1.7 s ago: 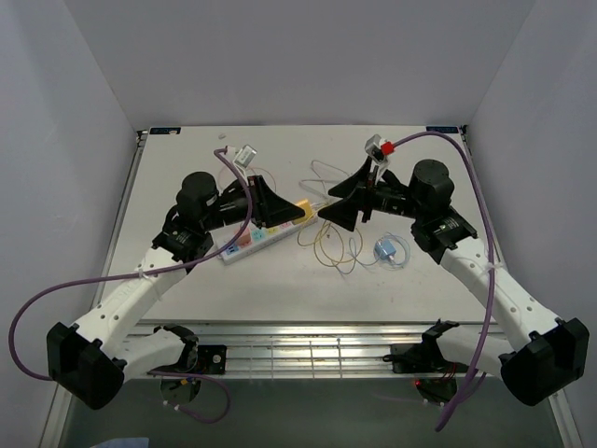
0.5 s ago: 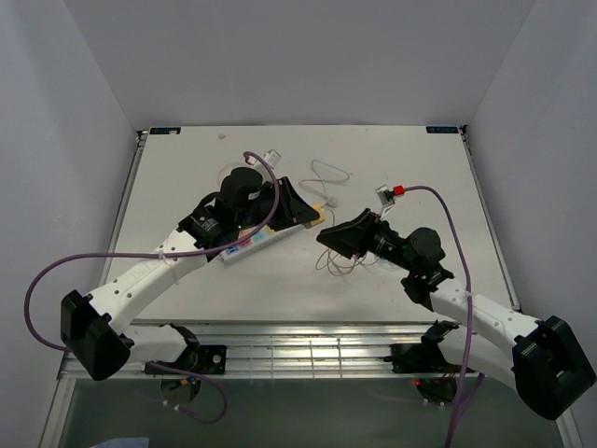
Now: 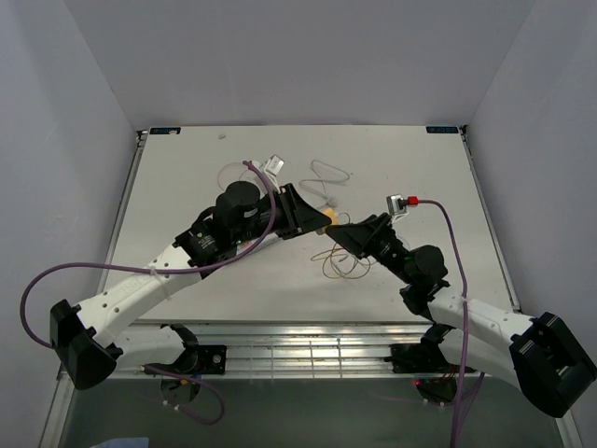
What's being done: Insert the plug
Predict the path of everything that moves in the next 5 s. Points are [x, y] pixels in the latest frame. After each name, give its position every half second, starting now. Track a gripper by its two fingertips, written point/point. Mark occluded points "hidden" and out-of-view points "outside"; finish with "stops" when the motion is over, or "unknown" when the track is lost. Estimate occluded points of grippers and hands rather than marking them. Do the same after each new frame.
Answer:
yellow charger plug: [326, 220] [329, 222] [331, 222] [331, 219] [331, 214] [331, 212] [330, 214] [328, 205] [301, 159] [276, 162] [274, 187]
robot's left gripper: [324, 222]/[331, 220] [328, 225]/[335, 224] [331, 223]/[338, 223] [331, 220]/[338, 220] [330, 216]/[336, 215] [330, 213]/[337, 211] [318, 216]/[337, 213] [303, 215]/[327, 212] [242, 206]/[266, 189] [206, 232]/[225, 211] [206, 247]/[225, 226]
robot's right gripper: [326, 226]/[323, 226] [337, 222]/[333, 222] [338, 218]/[334, 219] [338, 214]/[334, 215] [336, 208]/[332, 209] [337, 206]/[334, 206] [336, 207]/[334, 207] [333, 203]/[334, 202] [310, 145]/[316, 139] [271, 158]/[270, 149] [272, 191]/[268, 184]

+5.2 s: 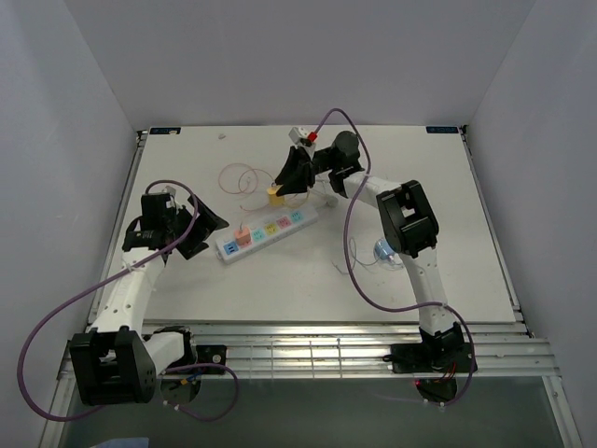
yellow charger plug: [276, 195] [267, 174] [265, 165] [266, 202] [268, 218] [267, 219] stops
robot's left gripper: [208, 244]/[226, 224] [207, 245]/[226, 225] [207, 247]/[226, 227] [208, 249]/[227, 229] [210, 249]/[228, 229] [210, 249]/[229, 229] [211, 250]/[229, 230] [211, 250]/[229, 230] [211, 252]/[230, 232] stops
robot's right gripper: [275, 193]/[272, 186] [266, 173]/[264, 164] [263, 170]/[261, 160] [264, 204]/[261, 195] [269, 220]/[265, 212] [266, 219]/[262, 211] [265, 219]/[261, 211] [266, 221]/[263, 213] stops

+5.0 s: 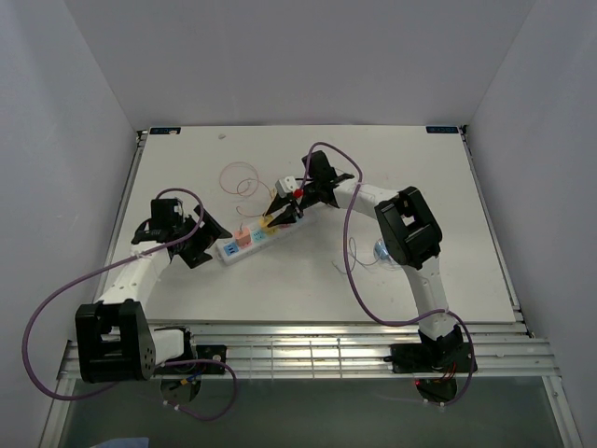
yellow charger plug: [267, 223] [268, 223] [268, 223] [267, 222] [266, 218] [268, 213] [270, 208] [270, 204] [271, 200] [273, 194] [275, 192]
white power strip: [266, 233] [266, 233] [266, 233] [266, 232] [266, 227] [267, 222] [269, 216] [269, 212] [270, 208] [273, 204] [275, 200]
pink charger plug: [243, 237] [243, 237] [243, 237] [241, 233] [241, 228] [241, 222] [241, 215] [241, 210] [242, 206] [246, 200] [248, 197]
robot's left gripper: [211, 255]/[230, 235] [211, 257]/[230, 237] [211, 259]/[229, 238] [214, 262]/[230, 243] [212, 259]/[229, 241] [216, 251]/[233, 233] [215, 247]/[231, 230] [215, 239]/[229, 225] [220, 221]/[228, 212] [224, 212]/[226, 210] [225, 208]/[227, 206]
robot's right gripper: [266, 225]/[262, 216] [268, 224]/[265, 216] [268, 224]/[264, 216] [267, 223]/[263, 215] [267, 219]/[264, 211] [269, 215]/[266, 207] [272, 209]/[270, 201] [272, 205]/[270, 197] [272, 204]/[270, 195] [274, 198]/[274, 189] [275, 194]/[275, 185]

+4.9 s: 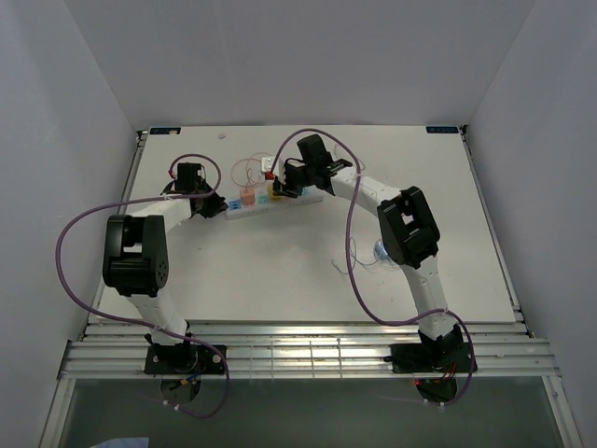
yellow charger plug: [274, 192] [278, 191] [278, 191] [280, 191] [283, 192] [282, 191] [284, 190] [288, 189] [296, 189] [305, 197] [308, 225]
white power strip: [274, 201] [279, 199] [280, 199] [282, 199] [284, 199] [285, 200] [286, 200] [289, 198] [295, 198] [304, 205] [305, 233]
pink charger plug: [247, 197] [253, 195] [254, 195] [256, 195] [257, 195] [258, 196] [259, 196] [262, 195] [270, 190] [281, 188] [284, 214]
robot's left gripper: [225, 209]/[227, 207] [230, 208]/[232, 206] [231, 208]/[232, 207] [234, 209]/[235, 207] [235, 209]/[237, 208] [235, 209]/[237, 207] [236, 209]/[237, 208] [238, 209]/[239, 208] [236, 219]/[238, 217] [236, 224]/[238, 223] [243, 228]/[247, 225]
robot's right gripper: [275, 194]/[275, 185] [284, 199]/[287, 184] [288, 213]/[289, 192] [286, 212]/[288, 189] [275, 199]/[276, 177] [276, 194]/[277, 185] [280, 193]/[281, 184] [284, 192]/[285, 183] [289, 191]/[292, 184] [300, 191]/[306, 185] [306, 224]/[313, 219]

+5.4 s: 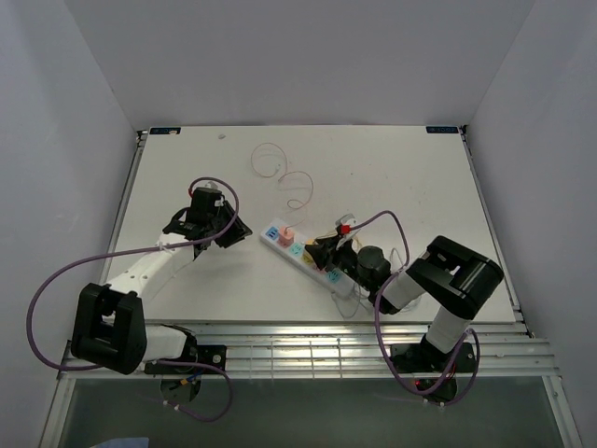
yellow charger plug: [311, 250] [307, 257] [297, 264] [279, 261] [262, 254] [252, 251] [255, 255] [261, 262] stops
white power strip: [306, 258] [304, 263] [294, 269] [277, 268] [264, 264] [256, 261] [257, 264] [260, 268] stops
pink charger plug: [286, 236] [284, 241] [275, 246] [256, 244] [242, 238] [235, 234] [237, 238] [242, 245] [242, 245] hidden hidden
robot's left gripper: [243, 236]/[250, 231] [240, 242]/[248, 236] [238, 242]/[247, 235] [232, 243]/[244, 234] [224, 239]/[240, 227] [215, 237]/[234, 222] [212, 239]/[233, 222] [211, 238]/[235, 219] [211, 240]/[235, 222] [232, 250]/[258, 239] [244, 262]/[271, 254]
robot's right gripper: [306, 245]/[313, 240] [303, 254]/[310, 248] [290, 262]/[297, 256] [273, 259]/[281, 254] [258, 255]/[266, 250] [245, 253]/[254, 248] [250, 255]/[258, 250] [264, 276]/[285, 255] [285, 285]/[307, 264] [343, 317]/[371, 315] [354, 328]/[385, 328]

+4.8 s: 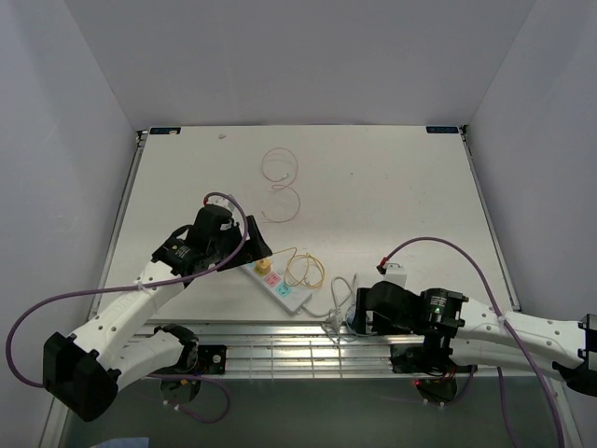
yellow charger plug: [263, 266] [263, 265] [270, 255] [281, 241] [286, 245] [286, 248] [286, 249] [284, 249] [283, 249] [284, 249] hidden
white power strip: [261, 272] [262, 270] [268, 261] [279, 249] [284, 252] stops
blue charger plug: [357, 319] hidden hidden [367, 205] [365, 242] [352, 260] [340, 250] [332, 247] [329, 251] [327, 252] [309, 249]
robot's left gripper: [243, 260]/[270, 252] [244, 261]/[271, 253] [245, 261]/[272, 252] [250, 236]/[277, 227] [251, 234]/[278, 225] [254, 234]/[281, 226] [297, 238]/[314, 240] [322, 254]/[338, 257] [333, 244]/[339, 245] [330, 248]/[337, 248] [292, 232]/[300, 231]
robot's right gripper: [353, 326]/[383, 326] [360, 317]/[375, 316] [379, 253]/[381, 253] [379, 203]/[380, 203] [375, 252]/[376, 252] [369, 261]/[370, 261] [355, 248]/[355, 247] [347, 242]/[347, 242] [346, 248]/[347, 247] [344, 237]/[360, 229] [374, 234]/[401, 238]

